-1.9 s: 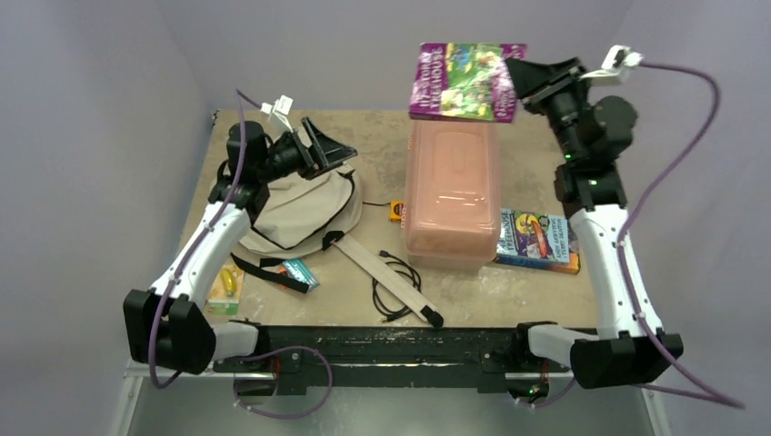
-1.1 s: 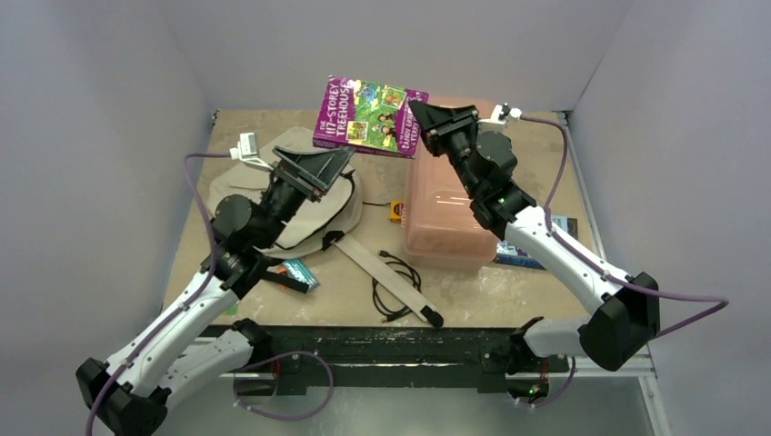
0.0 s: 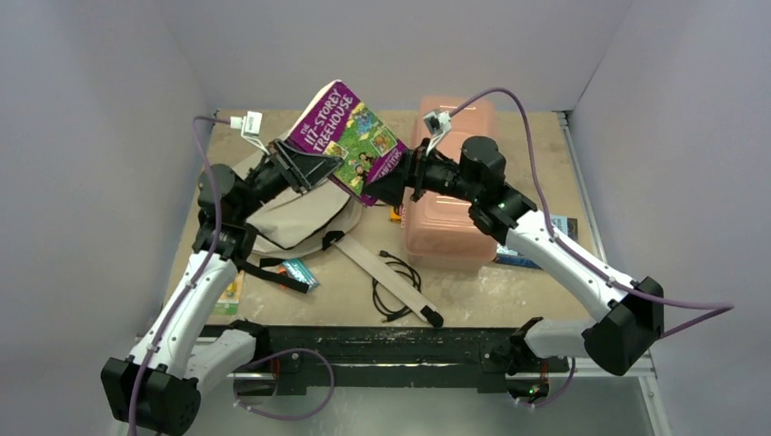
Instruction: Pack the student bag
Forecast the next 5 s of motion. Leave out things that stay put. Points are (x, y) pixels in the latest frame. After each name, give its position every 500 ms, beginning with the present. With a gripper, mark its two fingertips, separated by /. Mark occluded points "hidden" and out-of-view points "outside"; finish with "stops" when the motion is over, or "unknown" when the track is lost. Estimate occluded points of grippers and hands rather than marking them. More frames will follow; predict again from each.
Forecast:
purple Treehouse book: (348, 142) (360, 222) (370, 240) (373, 241) (374, 235) (390, 201) (409, 175) (373, 193) (324, 208) (307, 206) (306, 213)
robot's left gripper: (340, 159)/(342, 159) (344, 232)/(344, 237) (355, 243)/(354, 248) (356, 240)/(355, 244) (356, 245)/(355, 250) (301, 197)/(334, 207) (311, 202)/(340, 218) (294, 174)/(295, 175) (295, 164)/(296, 164) (300, 167)/(302, 167) (294, 164)/(296, 165)
robot's right gripper: (364, 187)/(380, 176) (396, 239)/(394, 209) (387, 249)/(379, 225) (391, 261)/(381, 243) (384, 255)/(380, 250) (401, 193)/(403, 193) (413, 179)/(417, 180) (371, 204)/(376, 207) (327, 209)/(332, 214) (310, 194)/(315, 199) (299, 185)/(307, 192)

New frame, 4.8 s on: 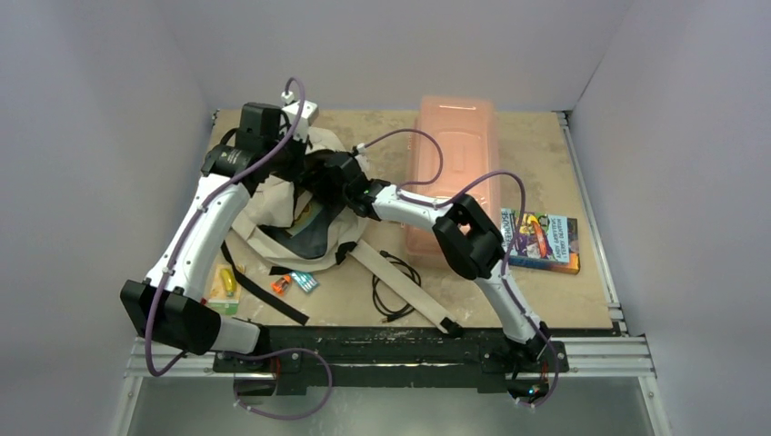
purple Treehouse book: (305, 212) (307, 214) (312, 211) (320, 205) stops
light blue Treehouse book: (531, 236) (531, 236) (531, 236) (531, 236) (531, 236) (531, 236) (533, 227) (534, 208) (537, 196) stops
dark blue book with sunset cover: (537, 243) (537, 243) (537, 243) (537, 243) (537, 243) (537, 243) (538, 232) (538, 210) (538, 199) stops
robot's left gripper: (303, 167)/(304, 168) (296, 164)/(297, 165) (297, 166)/(298, 166) (302, 169)/(305, 170) (309, 173)/(312, 173) (314, 174)/(316, 174) (317, 175)/(320, 175) stops
robot's right gripper: (303, 184)/(307, 189) (296, 188)/(320, 201) (304, 183)/(333, 183) (496, 116)/(536, 130) (532, 209)/(547, 240) (508, 239)/(512, 271) (526, 233)/(532, 264) (536, 188)/(551, 215) (509, 218)/(516, 246) (511, 211)/(510, 233) (514, 217)/(514, 218)

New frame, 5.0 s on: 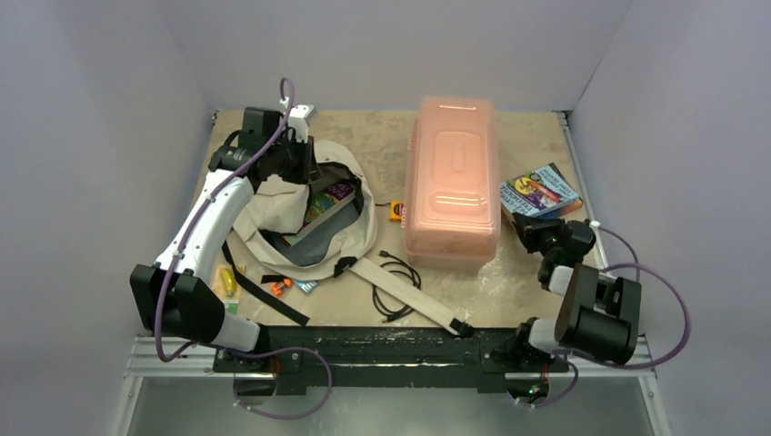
light blue Treehouse book: (538, 193) (578, 133) (487, 44) (372, 117) (351, 120) (340, 130) (357, 159) (397, 159) (447, 151) (474, 145) (444, 163)
robot's left gripper: (320, 176)/(322, 176) (321, 176)/(324, 176) (314, 167)/(338, 166) (326, 146)/(332, 137) (325, 147)/(326, 145) (333, 148)/(331, 149) (345, 174)/(343, 174) (350, 183)/(350, 180) (323, 223)/(354, 234) (316, 236)/(342, 256) (320, 239)/(343, 263)
robot's right gripper: (515, 216)/(515, 217) (550, 164)/(552, 167) (485, 92)/(487, 94) (398, 162)/(399, 163) (388, 169)/(388, 169) (381, 176)/(381, 177) (376, 185)/(378, 176) (369, 183)/(370, 184) (454, 159)/(459, 163) (468, 153)/(473, 157) (453, 160)/(458, 164)

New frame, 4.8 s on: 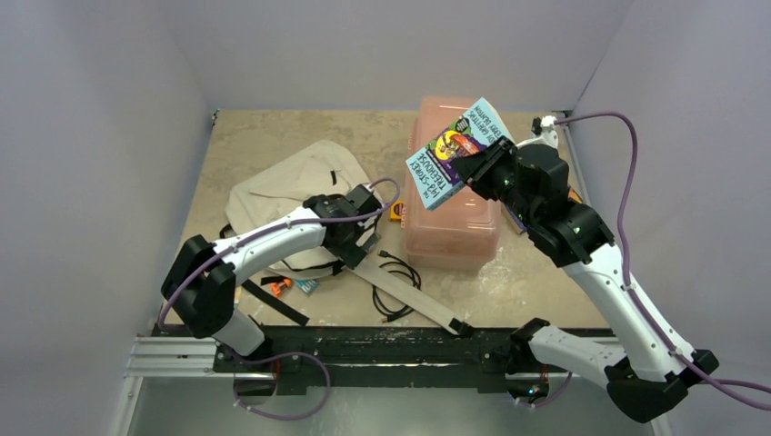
purple Treehouse book: hidden hidden (313, 211) hidden hidden (305, 226) (308, 226) (311, 225) hidden hidden hidden
light blue Treehouse book: (460, 153) (409, 185) (341, 236) (320, 218) hidden hidden hidden hidden hidden hidden hidden
cream backpack: (304, 211) (303, 211) (302, 211) (302, 212) (304, 214) (306, 216) (311, 218) stops
robot's left gripper: (320, 236)/(347, 260) (317, 222)/(318, 223) (298, 186)/(299, 186) (297, 184)/(298, 184) (298, 183)/(300, 184) (301, 180)/(302, 181) (296, 177)/(297, 178) (300, 187)/(301, 188) (306, 201)/(326, 207) (317, 205)/(345, 215) (319, 209)/(346, 223)
robot's right gripper: (456, 160)/(461, 163) (435, 171)/(440, 174) (349, 236)/(353, 239) (325, 217)/(329, 222) (318, 203)/(322, 207) (300, 193)/(307, 199) (315, 201)/(343, 211) (375, 167)/(411, 160) (539, 129)/(571, 152) (529, 151)/(556, 168) (526, 179)/(553, 189)

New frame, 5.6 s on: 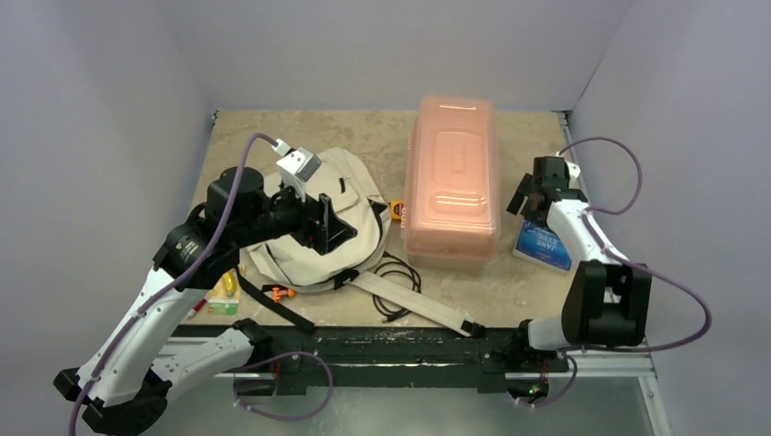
dark blue book with sunset cover: (549, 234) (549, 232) (549, 231) (550, 232) (537, 230) (536, 221) (532, 224) stops
robot's left gripper: (333, 212)/(356, 230) (332, 215)/(354, 234) (334, 219)/(356, 238) (333, 221)/(355, 241) (339, 219)/(360, 236) (349, 217)/(369, 232) (366, 208)/(386, 220) (372, 211)/(390, 226) (375, 217)/(394, 234) (371, 220)/(391, 237) (363, 225)/(382, 242)
robot's right gripper: (519, 213)/(551, 229) (524, 218)/(550, 227) (521, 224)/(543, 228) (534, 218)/(534, 218) (548, 206)/(549, 206) (561, 186)/(562, 186) (569, 144)/(580, 150) (548, 201)/(573, 226) (531, 168)/(560, 182) (508, 203)/(537, 214) (522, 206)/(523, 206)

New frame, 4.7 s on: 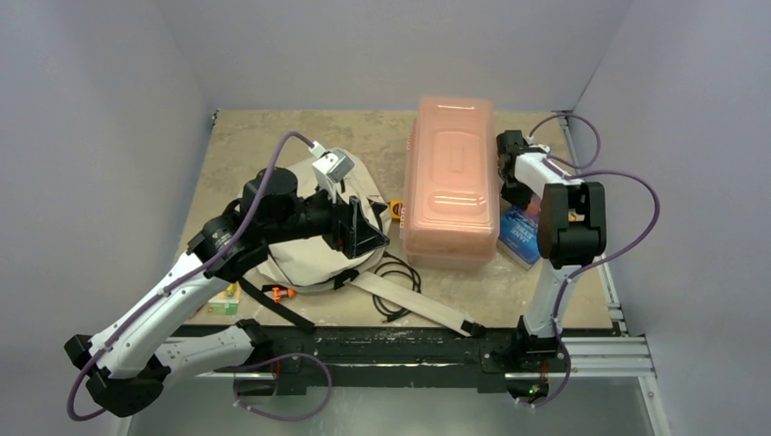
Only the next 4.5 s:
dark blue book with sunset cover: (532, 228) (531, 226) (529, 224) (531, 225) (534, 225) (534, 225) (536, 233) (538, 251) (532, 270) (532, 271)
robot's left gripper: (369, 222)/(388, 239) (365, 225)/(385, 242) (371, 227)/(391, 243) (385, 218)/(404, 233) (409, 208)/(428, 229) (435, 218)/(457, 244) (399, 236)/(419, 265) (399, 244)/(418, 273) (404, 254)/(421, 285) (444, 296)/(462, 326)
robot's right gripper: (518, 206)/(525, 209) (531, 207)/(533, 208) (549, 196)/(550, 197) (590, 136)/(590, 136) (570, 181)/(589, 198) (550, 157)/(571, 182) (506, 168)/(534, 181) (518, 212)/(548, 224) (516, 216)/(542, 236) (528, 221)/(553, 243)

